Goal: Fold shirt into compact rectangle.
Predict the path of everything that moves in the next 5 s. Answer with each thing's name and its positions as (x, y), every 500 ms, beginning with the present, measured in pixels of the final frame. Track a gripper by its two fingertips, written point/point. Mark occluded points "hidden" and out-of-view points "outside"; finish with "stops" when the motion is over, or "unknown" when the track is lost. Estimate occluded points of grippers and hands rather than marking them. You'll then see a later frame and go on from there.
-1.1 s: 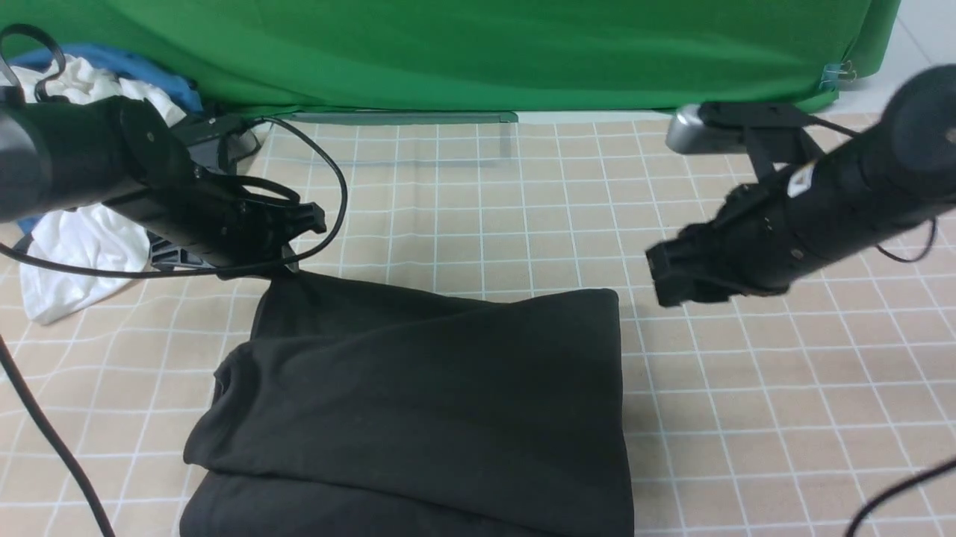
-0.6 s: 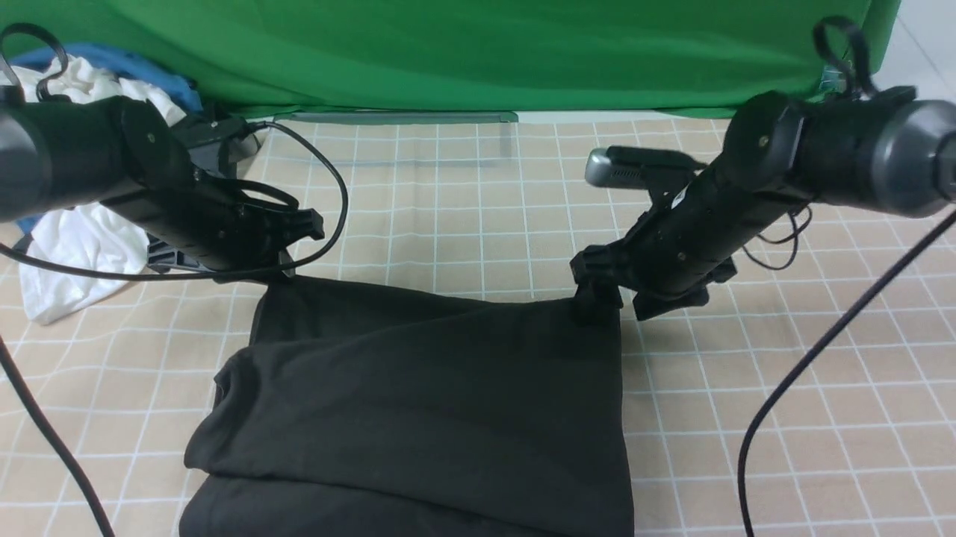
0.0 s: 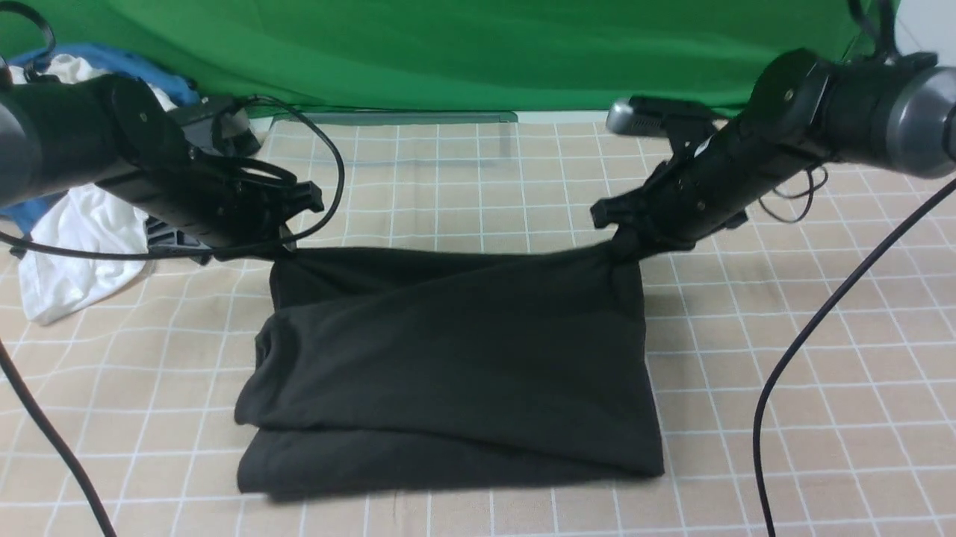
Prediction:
robot's left gripper: (289, 258)/(293, 258) (253, 240)/(282, 238) (164, 142)/(169, 142) (26, 311)/(29, 311) (24, 361)/(27, 361) (25, 360)/(28, 360) outside/(0, 365) (45, 458)/(49, 459) stops
robot's right gripper: (616, 255)/(623, 256) (621, 233)/(654, 225) outside outside outside outside outside outside outside outside outside

